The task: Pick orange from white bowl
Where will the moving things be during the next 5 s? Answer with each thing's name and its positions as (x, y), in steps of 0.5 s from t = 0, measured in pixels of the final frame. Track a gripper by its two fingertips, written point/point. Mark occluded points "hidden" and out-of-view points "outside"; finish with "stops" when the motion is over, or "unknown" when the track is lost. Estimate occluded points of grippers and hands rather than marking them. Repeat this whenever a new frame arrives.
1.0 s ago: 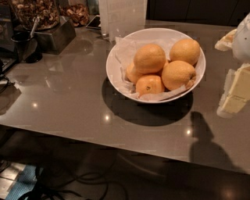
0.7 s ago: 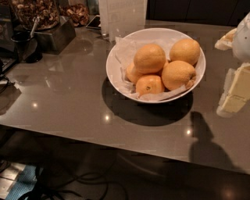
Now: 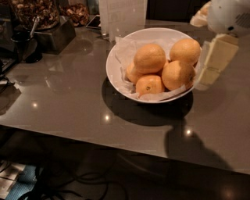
robot gripper: (200, 87)/(192, 23) (170, 74)/(159, 18) (158, 71)/(148, 20) (155, 73)/(147, 26) (154, 78)/(148, 36) (151, 76)/(146, 41) (149, 74)/(145, 44) (148, 72)/(145, 47) (148, 71)/(145, 48) stops

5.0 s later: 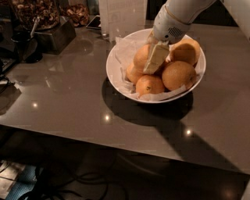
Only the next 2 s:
large orange: (149, 59) (151, 57) (156, 51) (167, 44) (172, 47)
robot gripper: (147, 72)/(145, 49) (149, 71)/(146, 47) (155, 66)/(151, 39) (165, 61)/(161, 28) (169, 65)/(164, 29)

